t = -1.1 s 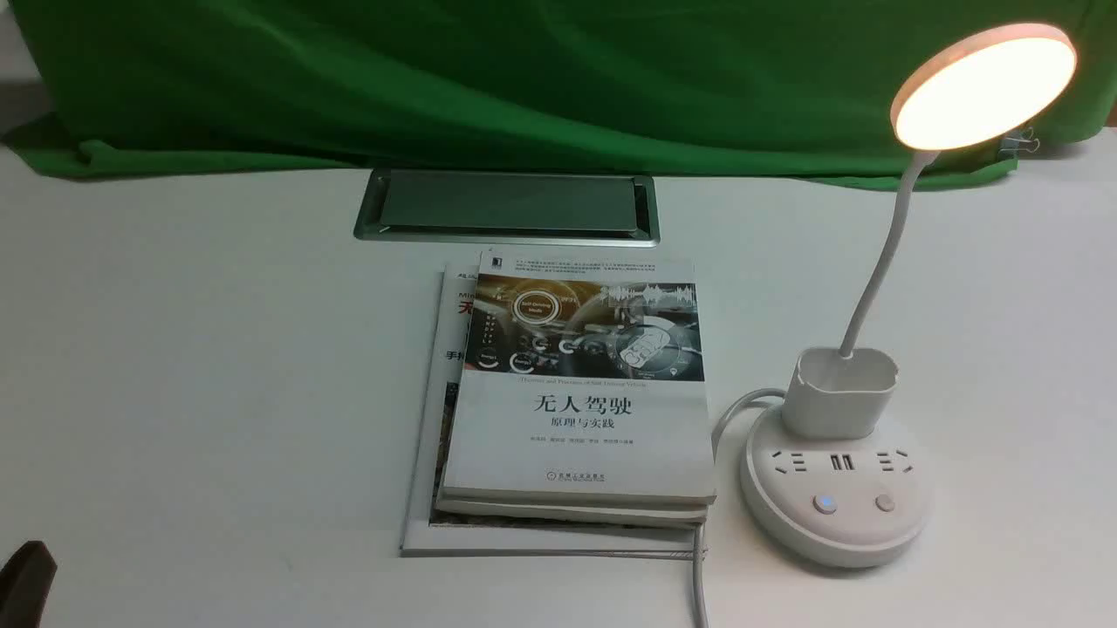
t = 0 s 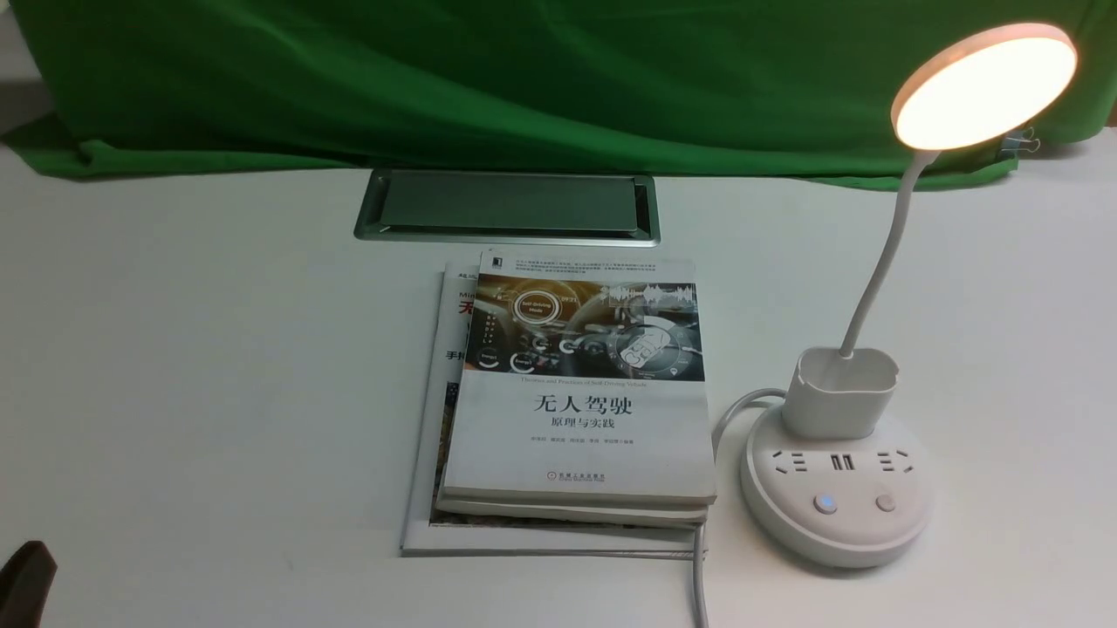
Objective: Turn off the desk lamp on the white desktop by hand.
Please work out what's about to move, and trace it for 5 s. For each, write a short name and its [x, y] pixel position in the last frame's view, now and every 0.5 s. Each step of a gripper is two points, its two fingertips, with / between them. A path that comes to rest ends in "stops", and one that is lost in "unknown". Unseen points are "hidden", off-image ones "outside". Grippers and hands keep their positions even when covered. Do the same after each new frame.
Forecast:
robot's right gripper: outside outside outside [964, 512]/[972, 510] [891, 497]/[897, 496] [875, 511]/[881, 510] [884, 488]/[889, 487] [861, 510]/[865, 510] [884, 478]/[887, 477] [875, 503]/[879, 502] [887, 484]/[890, 483]

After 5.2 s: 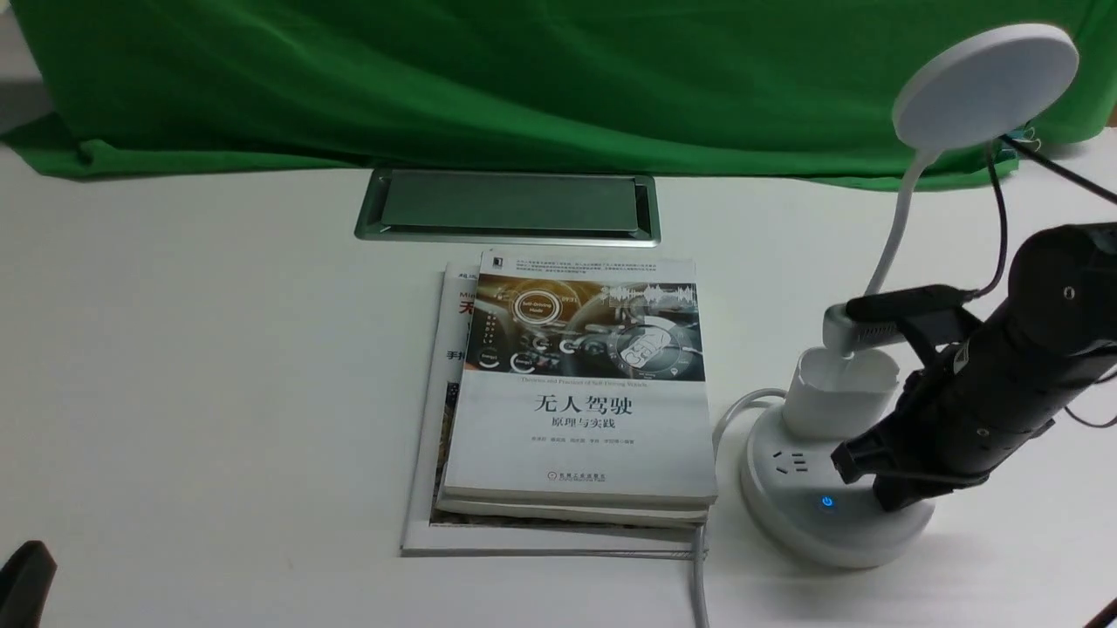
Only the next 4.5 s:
robot's right gripper: [878, 508]/[882, 507] [919, 489]/[923, 488] [1047, 535]/[1052, 534] outside outside outside stops

